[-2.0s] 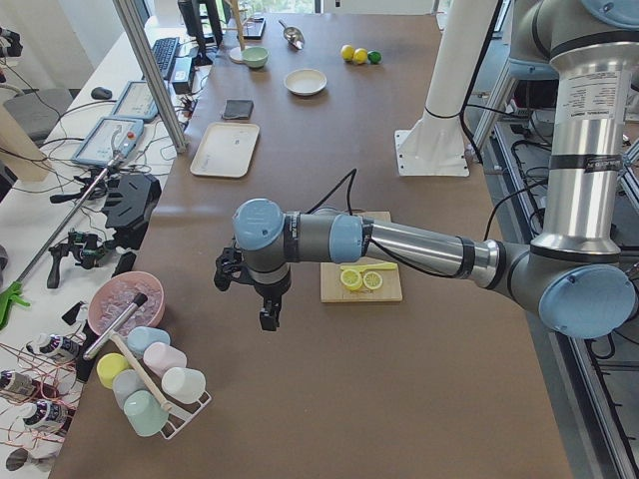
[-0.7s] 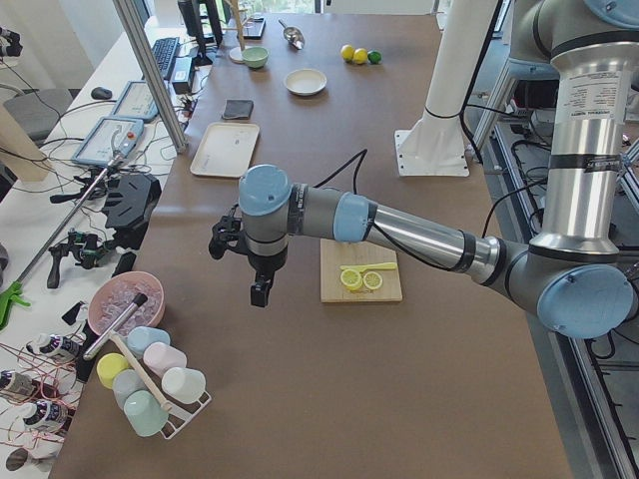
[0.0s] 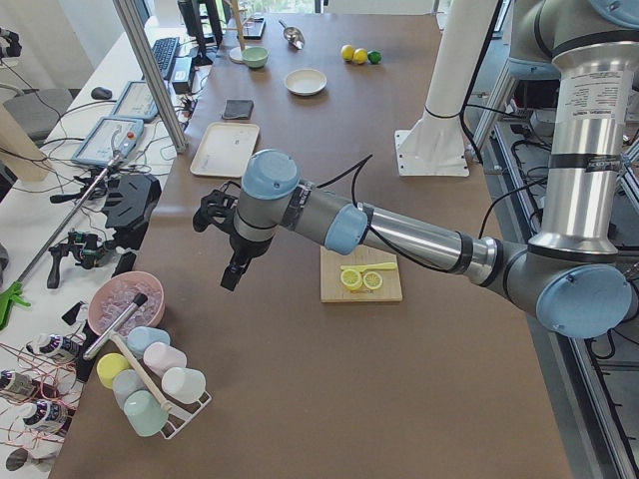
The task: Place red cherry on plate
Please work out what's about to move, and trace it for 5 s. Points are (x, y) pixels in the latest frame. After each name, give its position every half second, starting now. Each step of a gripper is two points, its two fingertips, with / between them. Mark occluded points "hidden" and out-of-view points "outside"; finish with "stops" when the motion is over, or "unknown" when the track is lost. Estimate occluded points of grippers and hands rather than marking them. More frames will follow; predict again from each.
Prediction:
cream round plate: (306, 82) (306, 82) (306, 82) (306, 82) (306, 82) (306, 83) (307, 85) (308, 91) (308, 117) (309, 142) (310, 157)
robot's left gripper: (231, 286)/(249, 254) (235, 270)/(253, 241) (239, 263)/(255, 234) stops
robot's right gripper: (326, 10)/(321, 4) (319, 22)/(319, 17) (315, 49)/(317, 42) (310, 74)/(312, 67) (313, 79)/(315, 73) (314, 81)/(315, 76) (314, 80)/(314, 80) (310, 80)/(310, 80) (305, 98)/(306, 98) (319, 133)/(319, 133) (315, 144)/(318, 141)

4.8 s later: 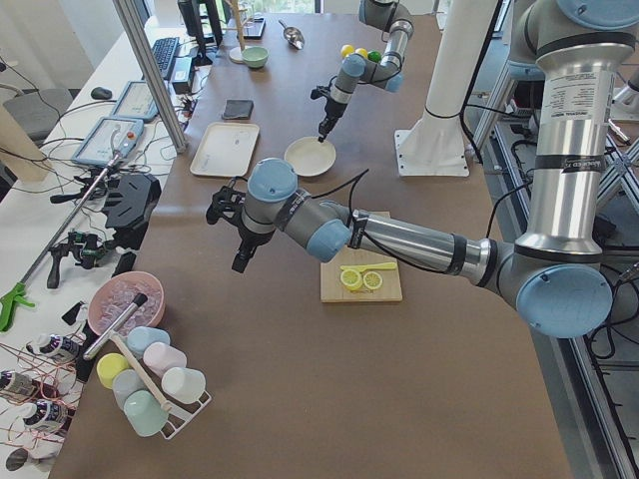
pair of dark red cherries: hidden hidden (344, 234) (344, 234) (344, 234) (344, 231) (343, 222) (339, 212) (327, 192) (314, 171) (307, 160)
robot's left gripper: (240, 267)/(256, 238) (247, 258)/(260, 229) (290, 225)/(296, 197) (327, 225)/(330, 201) (337, 243)/(340, 225) (336, 240)/(339, 228) (337, 233)/(338, 230) (332, 208)/(333, 205) (318, 171)/(318, 169) (307, 153)/(307, 151) (303, 154)/(304, 136)
robot's right gripper: (321, 146)/(322, 145) (302, 124)/(309, 118) (293, 67)/(299, 59) (296, 29)/(298, 20) (305, 12)/(305, 3) (307, 11)/(306, 2) (307, 10)/(306, 1) (312, 9)/(311, 0) (323, 7)/outside (325, 8)/outside (327, 9)/outside

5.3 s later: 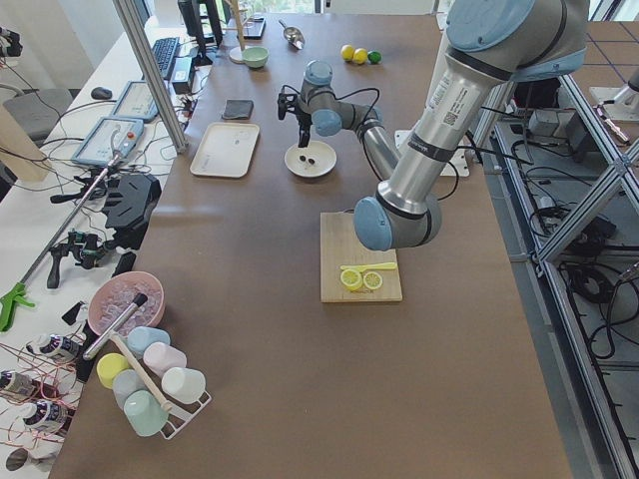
robot's left gripper: (300, 147)/(301, 127) (266, 152)/(272, 133) (234, 214)/(253, 190) (238, 327)/(256, 293) (252, 359)/(268, 321) (266, 357)/(276, 319) (277, 356)/(284, 318) (287, 360)/(293, 322) (290, 361)/(296, 323) stops

